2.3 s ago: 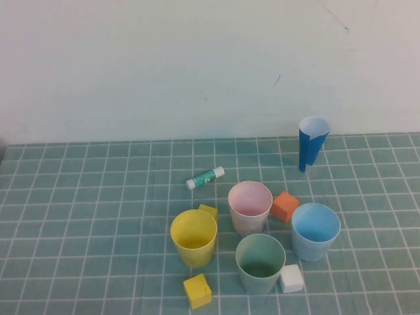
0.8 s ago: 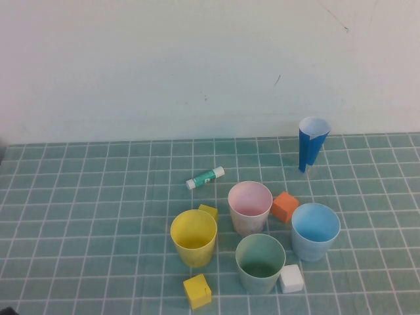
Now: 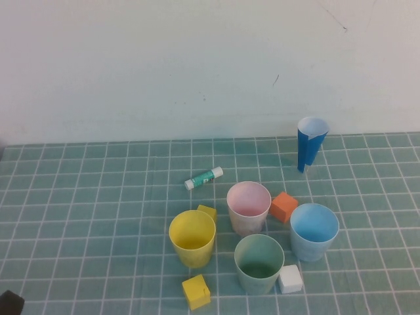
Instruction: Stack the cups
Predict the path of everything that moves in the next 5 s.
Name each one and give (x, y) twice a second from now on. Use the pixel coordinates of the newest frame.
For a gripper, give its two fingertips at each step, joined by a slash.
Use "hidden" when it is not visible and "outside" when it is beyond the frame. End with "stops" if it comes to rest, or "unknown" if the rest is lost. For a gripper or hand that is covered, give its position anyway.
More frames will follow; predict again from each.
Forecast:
yellow cup: (194, 238) (194, 238) (194, 238) (194, 238) (205, 226) (218, 212) (231, 204) (242, 222) (254, 239) (263, 253) (262, 254)
robot's left gripper: (10, 302)/(10, 302) (34, 251)/(34, 251) (125, 212)/(125, 212) (170, 213)/(170, 213) (166, 228)/(190, 235) (168, 223)/(169, 223) (232, 203)/(232, 203) (247, 232)/(247, 232) (238, 230)/(238, 230) (228, 223)/(247, 236) (216, 166)/(216, 167)

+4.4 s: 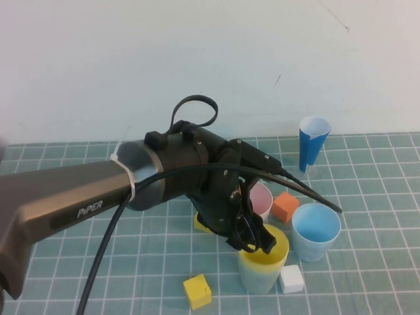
pink cup: (250, 208) (250, 208) (250, 208) (250, 208) (250, 208) (250, 208) (249, 209) (267, 149) (313, 184) (320, 207) (317, 220)
robot's left gripper: (230, 230)/(246, 241) (224, 167)/(225, 168) (152, 234)/(152, 235) (103, 275)/(103, 275) (93, 284)/(94, 284) (77, 296)/(77, 296) (73, 295)/(73, 296) (73, 296)/(73, 296) (74, 295)/(74, 295) (77, 290)/(77, 290) (77, 289)/(77, 289)
robot's right gripper: outside outside outside (366, 178)/(366, 178) (284, 168)/(285, 167) (253, 196)/(270, 177) (257, 193)/(258, 192) (270, 115)/(270, 114) (327, 188)/(328, 187) (334, 191)/(335, 190) (321, 199)/(340, 188)

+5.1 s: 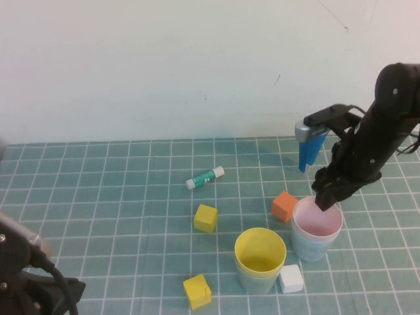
pink cup: (316, 223) (335, 198) (339, 183) (291, 211) (269, 228) (265, 237) (262, 245) stops
light blue cup: (315, 232) (329, 207) (331, 193) (285, 220) (266, 236) (263, 245) (261, 251) stops
robot's left gripper: (77, 289)/(77, 289) (75, 290)/(75, 290) (75, 290)/(75, 290) (75, 301)/(75, 301) (75, 301)/(75, 301) (53, 265)/(53, 265) (56, 300)/(56, 300) outside stops
robot's right gripper: (321, 206)/(339, 195) (327, 222)/(329, 221) (343, 180)/(344, 178) (278, 207)/(279, 205) (274, 223)/(284, 208) (337, 165)/(338, 164) outside outside outside outside outside

